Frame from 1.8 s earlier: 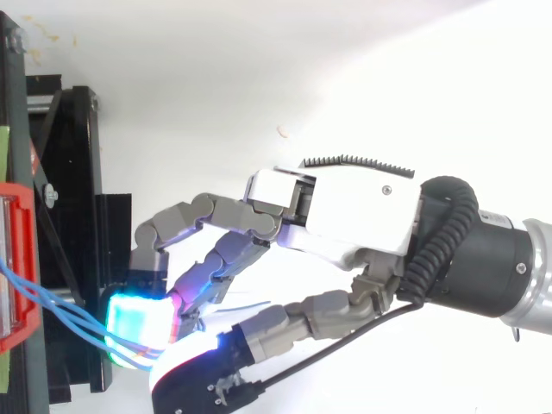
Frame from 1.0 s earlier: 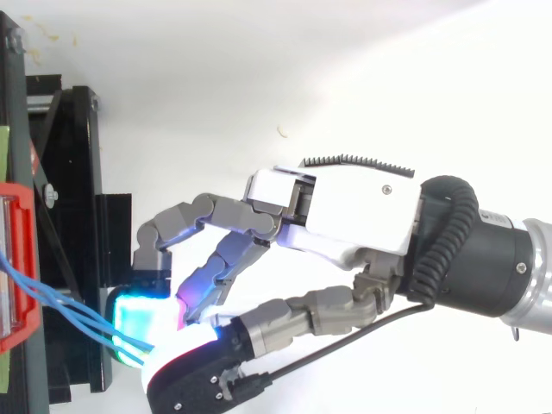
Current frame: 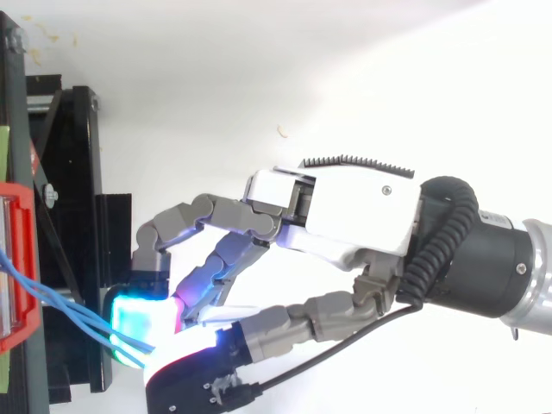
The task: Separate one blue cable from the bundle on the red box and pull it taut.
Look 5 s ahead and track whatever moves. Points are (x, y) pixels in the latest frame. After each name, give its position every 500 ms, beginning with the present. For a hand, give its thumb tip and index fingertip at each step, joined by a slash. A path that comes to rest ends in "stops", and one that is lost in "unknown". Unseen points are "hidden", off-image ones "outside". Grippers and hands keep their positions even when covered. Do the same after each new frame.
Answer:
blue cable bundle: (93, 328) (93, 328) (96, 331) (93, 327) (96, 316) (101, 308) (107, 309) (113, 311) (119, 314) (120, 316) (120, 318)
robot hand with glowing fingertips: (147, 384)/(138, 361) (148, 386)/(136, 363) (153, 396)/(136, 365) (148, 385)/(140, 362) (153, 372)/(150, 356) (165, 365)/(160, 347) (174, 363)/(167, 347) (182, 364)/(175, 349) (191, 364)/(183, 351) (192, 374)/(183, 353) (193, 384)/(183, 354)

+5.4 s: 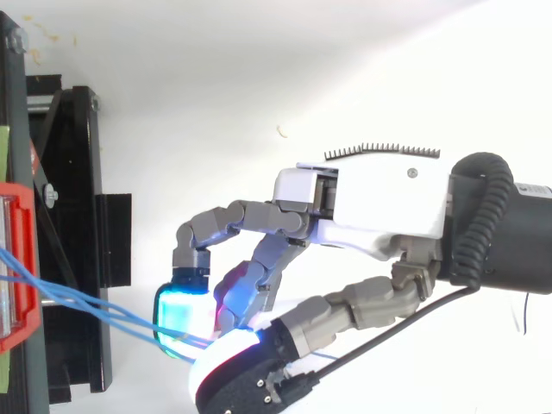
blue cable bundle: (121, 320) (119, 326) (119, 327) (119, 327) (118, 327) (117, 328) (117, 329) (117, 331) (119, 329) (118, 320) (116, 319)
robot hand with glowing fingertips: (194, 392)/(183, 355) (198, 404)/(176, 360) (196, 397)/(175, 361) (194, 393)/(176, 363) (193, 391)/(177, 366) (192, 389)/(178, 369) (195, 389)/(177, 370) (197, 390)/(175, 370) (198, 391)/(177, 371) (192, 383)/(177, 366) (186, 372)/(181, 367)

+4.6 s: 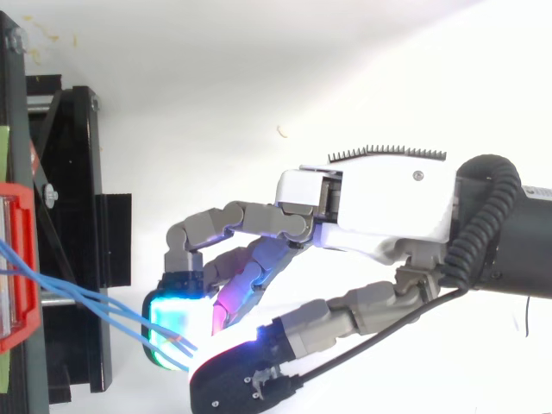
blue cable bundle: (117, 317) (116, 320) (117, 329) (117, 336) (116, 330) (121, 327) (122, 338) (124, 348) (122, 344) stops
robot hand with glowing fingertips: (191, 381)/(177, 364) (185, 370)/(182, 368) (195, 392)/(180, 373) (210, 404)/(176, 376) (189, 387)/(186, 375) (207, 409)/(198, 376) (204, 406)/(194, 378) (201, 403)/(191, 380) (203, 406)/(191, 380) (201, 403)/(190, 379) (199, 401)/(188, 379)

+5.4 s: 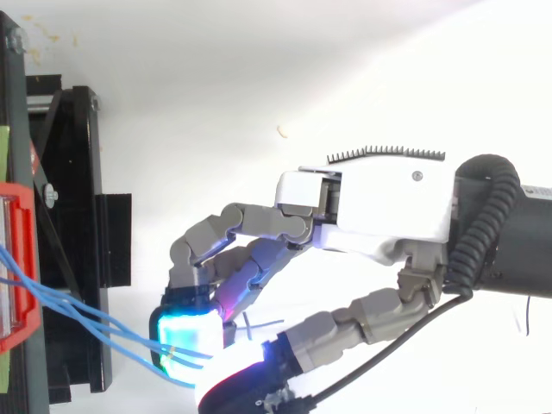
blue cable bundle: (121, 339) (122, 340) (122, 340) (122, 339) (121, 338) (118, 329) (119, 325) (120, 327) (122, 330) (124, 339) (122, 335)
robot hand with glowing fingertips: (198, 398)/(186, 379) (227, 410)/(185, 380) (205, 410)/(186, 380) (202, 405)/(187, 380) (198, 401)/(188, 379) (185, 373)/(193, 376) (189, 381)/(197, 372) (195, 392)/(194, 372) (224, 407)/(192, 375) (205, 405)/(195, 375) (195, 390)/(196, 375)

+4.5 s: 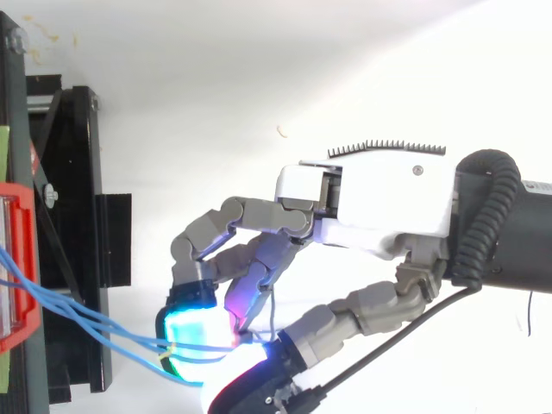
blue cable bundle: (124, 339) (122, 335) (121, 333) (121, 332) (122, 333) (120, 330) (119, 328) (120, 329) (120, 331) stops
robot hand with glowing fingertips: (205, 405)/(195, 375) (195, 390)/(196, 375) (187, 380)/(197, 374) (195, 393)/(195, 375) (213, 409)/(193, 377) (191, 376)/(195, 376) (185, 371)/(196, 375) (193, 384)/(194, 376) (202, 398)/(192, 377) (211, 408)/(191, 378) (191, 384)/(192, 374)

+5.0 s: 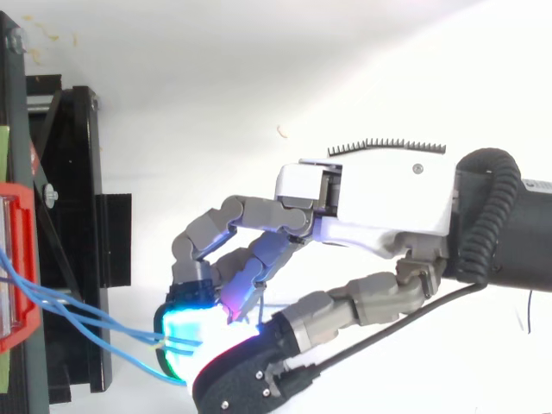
blue cable bundle: (121, 335) (121, 335) (121, 334) (121, 335) (122, 336) (122, 336) (120, 329) (121, 326) (121, 323) (121, 324) (124, 332)
robot hand with glowing fingertips: (191, 384)/(192, 374) (190, 383)/(191, 374) (194, 389)/(187, 374) (200, 398)/(185, 375) (206, 405)/(185, 375) (198, 396)/(187, 374) (186, 373)/(189, 372) (181, 363)/(191, 371) (195, 386)/(190, 372) (211, 402)/(189, 374) (213, 402)/(188, 374)

